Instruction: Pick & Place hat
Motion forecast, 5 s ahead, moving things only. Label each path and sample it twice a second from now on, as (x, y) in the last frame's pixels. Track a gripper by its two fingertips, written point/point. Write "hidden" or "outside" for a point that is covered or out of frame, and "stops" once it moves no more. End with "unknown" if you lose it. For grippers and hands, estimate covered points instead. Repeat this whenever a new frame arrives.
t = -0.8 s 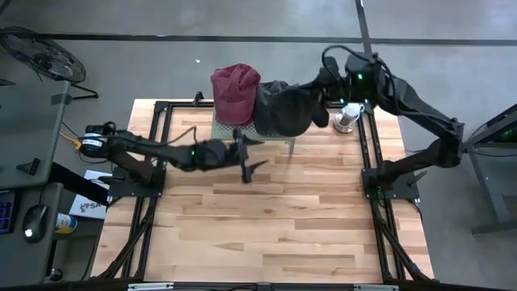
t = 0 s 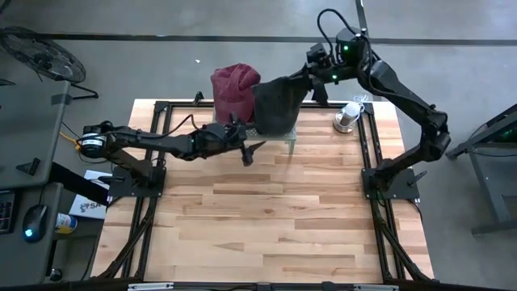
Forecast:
robot's left gripper: (261, 124)/(267, 140) (260, 124)/(267, 139) (263, 129)/(267, 146) (263, 132)/(267, 148) (263, 132)/(267, 148) (264, 133)/(267, 149) (264, 133)/(267, 149) (264, 133)/(267, 149) (262, 131)/(266, 147) (244, 118)/(250, 135) (223, 114)/(230, 131)
robot's right gripper: (285, 81)/(285, 81) (283, 80)/(283, 80) (278, 82)/(278, 82) (279, 74)/(279, 74) (278, 73)/(278, 73) (274, 73)/(275, 73) (274, 72)/(274, 71) (272, 73)/(275, 66) (276, 62)/(281, 52) (303, 72)/(307, 60) (304, 102)/(306, 91)

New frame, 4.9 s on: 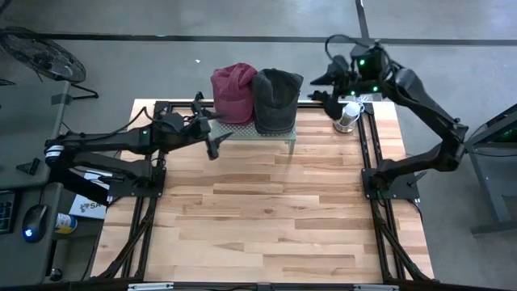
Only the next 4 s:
robot's left gripper: (228, 113)/(235, 130) (217, 125)/(223, 141) (215, 131)/(221, 146) (213, 140)/(217, 154) (207, 138)/(212, 152) (205, 140)/(210, 154) (206, 141)/(211, 155) stops
robot's right gripper: (307, 95)/(310, 84) (292, 127)/(293, 117) (297, 144)/(298, 134) (306, 155)/(307, 145) (313, 155)/(314, 145) (319, 156)/(319, 146) (318, 169)/(317, 158) stops

